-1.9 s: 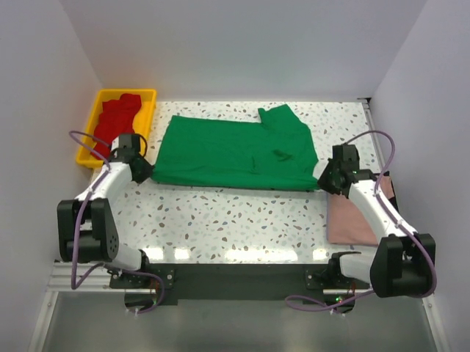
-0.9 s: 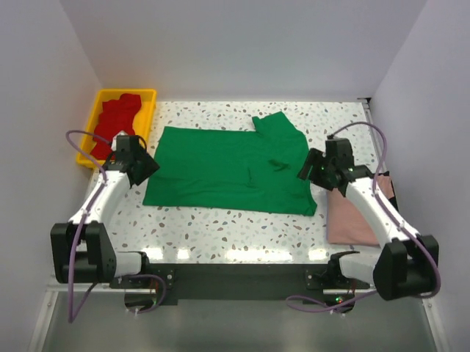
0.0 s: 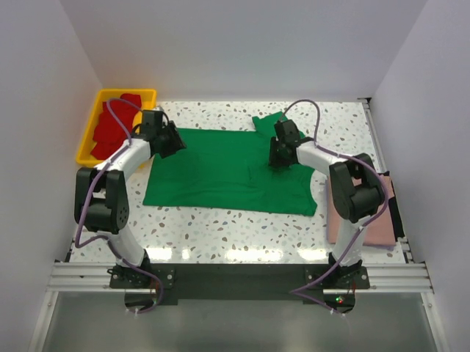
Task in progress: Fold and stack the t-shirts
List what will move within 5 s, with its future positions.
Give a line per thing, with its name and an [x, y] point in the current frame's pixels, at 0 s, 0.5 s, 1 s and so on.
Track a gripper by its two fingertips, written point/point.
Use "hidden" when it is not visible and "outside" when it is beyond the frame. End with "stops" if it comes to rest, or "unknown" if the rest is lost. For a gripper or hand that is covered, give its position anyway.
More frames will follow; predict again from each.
robot's right gripper: [270, 163]/[276, 164] [270, 167]/[277, 167] [280, 157]/[288, 158] [278, 165]/[286, 165] [280, 166]/[281, 166] [288, 166]/[288, 166] [286, 160]/[289, 161] [278, 165]/[285, 167] [272, 167]/[279, 169] [272, 171]/[277, 172] [272, 164]/[276, 165]

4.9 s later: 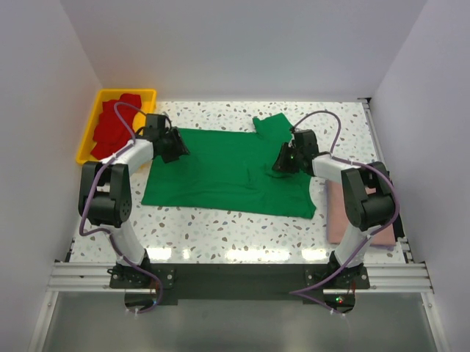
robot's right gripper: [273, 167]/[277, 168] [273, 163]/[274, 164] [278, 162]/[278, 162] [273, 161]/[282, 163] [273, 164]/[277, 165] [275, 164]/[275, 164] [279, 160]/[279, 160] [274, 159]/[286, 160] [270, 163]/[280, 164] [271, 165]/[280, 165] [273, 169]/[277, 169]

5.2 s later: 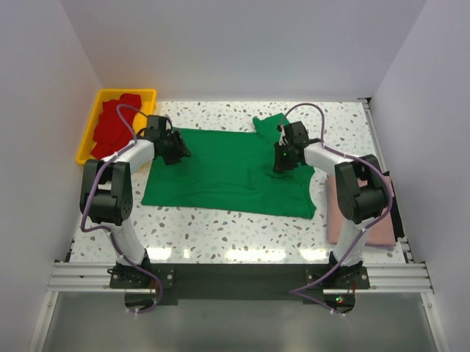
robot's left gripper: [181, 160]/[191, 155] [181, 162]/[191, 157] [181, 162]/[191, 157] [180, 161]/[190, 156] [165, 121]/[176, 116] [162, 126]/[173, 123] [164, 127]/[173, 125] [168, 126]/[170, 125] stops
robot's right gripper: [275, 170]/[276, 170] [280, 166]/[280, 166] [287, 158]/[287, 158] [283, 157]/[296, 158] [283, 127]/[298, 131] [281, 127]/[295, 132] [287, 125]/[300, 129] [288, 128]/[302, 133] [287, 124]/[301, 128] [290, 127]/[297, 129] [293, 128]/[293, 128]

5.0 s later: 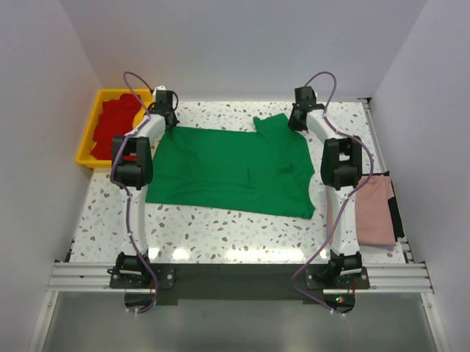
robot's left gripper: [170, 124]/[171, 124] [172, 122]/[172, 122] [170, 116]/[170, 116] [164, 120]/[164, 120] [158, 132]/[159, 132] [156, 145]/[156, 145] [155, 152]/[155, 152] [151, 157]/[157, 152] [179, 150]/[184, 147] [223, 149]/[231, 147] [253, 148]/[259, 147]
robot's right gripper: [293, 128]/[293, 128] [296, 120]/[296, 120] [300, 119]/[300, 119] [305, 125]/[305, 125] [305, 148]/[305, 148] [305, 161]/[305, 161] [304, 170]/[304, 170] [298, 173]/[306, 177] [295, 155]/[304, 159] [296, 158]/[307, 162] [296, 159]/[307, 164]

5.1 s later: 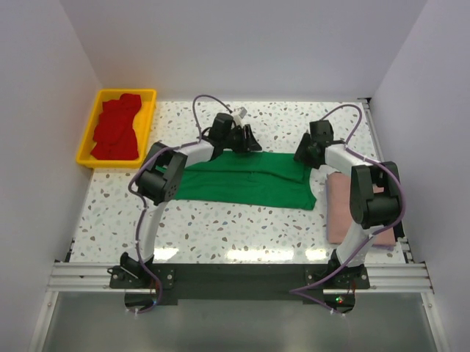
robot's left gripper: [255, 149]/[261, 149] [263, 153]/[269, 152] [268, 152]/[269, 152] [268, 155]/[268, 155] [266, 157]/[266, 157] [263, 158]/[263, 158] [257, 172]/[257, 172] [245, 172]/[251, 172] [207, 176]/[211, 175] [201, 185]/[204, 184] [195, 183]/[198, 183]
robot's right gripper: [296, 159]/[307, 164] [296, 158]/[307, 163] [298, 159]/[307, 162] [299, 162]/[303, 164] [301, 158]/[301, 158] [302, 161]/[302, 161] [299, 178]/[300, 178] [290, 186]/[302, 191] [288, 179]/[301, 185] [287, 195]/[292, 196] [287, 188]/[294, 191]

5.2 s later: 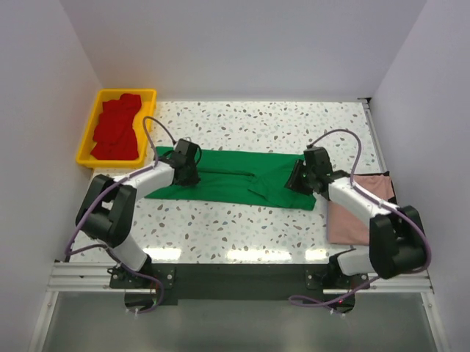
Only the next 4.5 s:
green t-shirt: [231, 177] [233, 176] [238, 175] [250, 175] stops
robot's left gripper: [193, 182]/[195, 182] [192, 187]/[194, 187] [232, 203]/[234, 202] [258, 192]/[264, 190] [231, 192]/[234, 192] [226, 206]/[228, 205] [234, 209]/[236, 210] [234, 215]/[236, 215] [232, 217]/[233, 217] [229, 229]/[230, 230]
robot's right gripper: [286, 186]/[292, 188] [285, 172]/[291, 174] [272, 131]/[280, 133] [256, 121]/[273, 122] [259, 119]/[273, 120] [240, 139]/[249, 139] [241, 145]/[249, 146] [244, 152]/[251, 153] stops

